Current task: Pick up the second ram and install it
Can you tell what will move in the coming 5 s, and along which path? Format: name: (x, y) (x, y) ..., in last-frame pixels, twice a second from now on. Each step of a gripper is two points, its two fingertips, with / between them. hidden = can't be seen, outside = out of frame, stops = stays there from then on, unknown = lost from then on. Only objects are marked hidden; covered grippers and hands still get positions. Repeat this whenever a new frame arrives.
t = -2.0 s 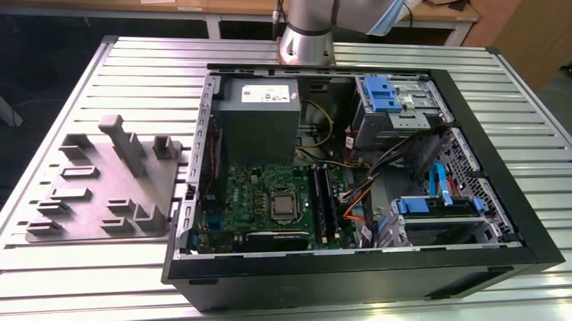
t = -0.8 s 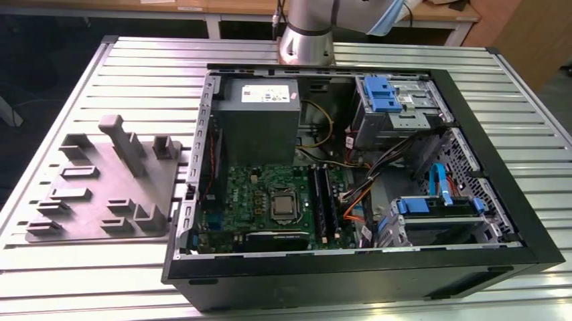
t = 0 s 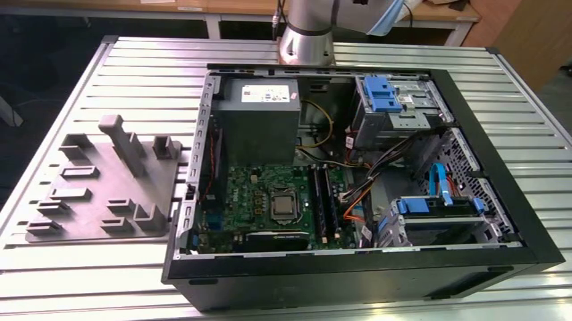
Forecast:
gripper: (358, 7)/(358, 7) (357, 9)/(357, 9) (357, 11)/(357, 11) (356, 13)/(356, 13) (356, 15)/(356, 15) (355, 17)/(355, 17) (355, 19)/(355, 19) (354, 22)/(354, 22) (354, 24)/(354, 24) stops

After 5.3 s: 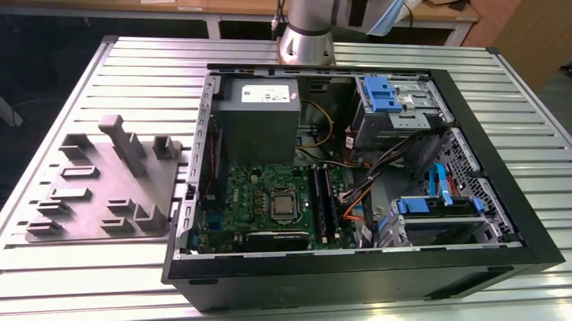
gripper: (353, 29)/(353, 29) (352, 31)/(352, 31) (352, 33)/(352, 33) (352, 34)/(351, 34) (351, 36)/(351, 36) (350, 41)/(350, 41) (348, 47)/(348, 47) (347, 54)/(347, 54) (345, 61)/(345, 61) (344, 67)/(344, 67) (342, 73)/(342, 73)

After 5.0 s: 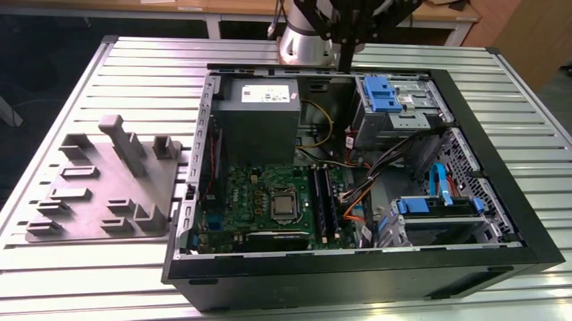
gripper: (342, 73)/(342, 73) (341, 79)/(341, 79) (339, 85)/(339, 85) (338, 91)/(338, 91) (337, 96)/(337, 96) (336, 101)/(336, 101) (335, 106)/(334, 106) (333, 111)/(333, 111) (332, 115)/(332, 115) (331, 120)/(331, 120) (330, 124)/(330, 124)

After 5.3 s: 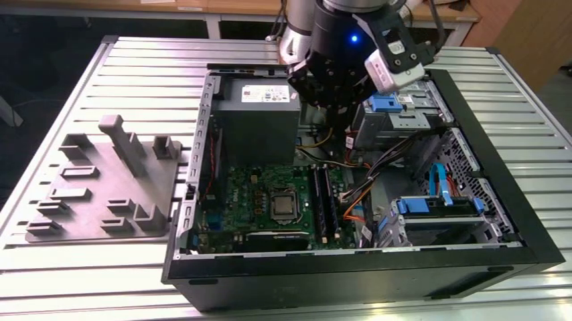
gripper: (330, 127)/(329, 127) (329, 131)/(329, 131) (328, 134)/(328, 134) (328, 138)/(328, 138) (329, 144)/(329, 144) (330, 152)/(330, 152) (330, 159)/(330, 159) (330, 166)/(330, 166) (330, 172)/(330, 172) (330, 178)/(329, 178) (329, 180)/(329, 180)

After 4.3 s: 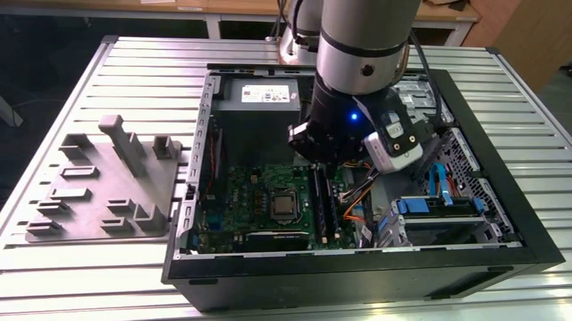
gripper: (330, 176)/(330, 176) (329, 180)/(329, 180) (329, 180)/(329, 180) (329, 182)/(329, 182) (328, 185)/(328, 185) (327, 187)/(327, 187) (327, 190)/(327, 190) (328, 195)/(327, 195) (328, 200)/(327, 200) stops

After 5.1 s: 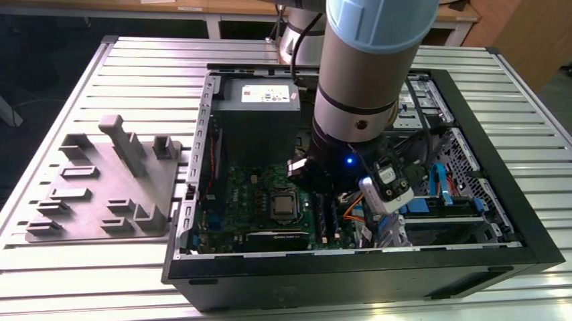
gripper: (327, 204)/(327, 204) (327, 207)/(327, 207) (326, 209)/(326, 209) (327, 212)/(326, 212) (326, 214)/(326, 214) (326, 215)/(326, 215) stops

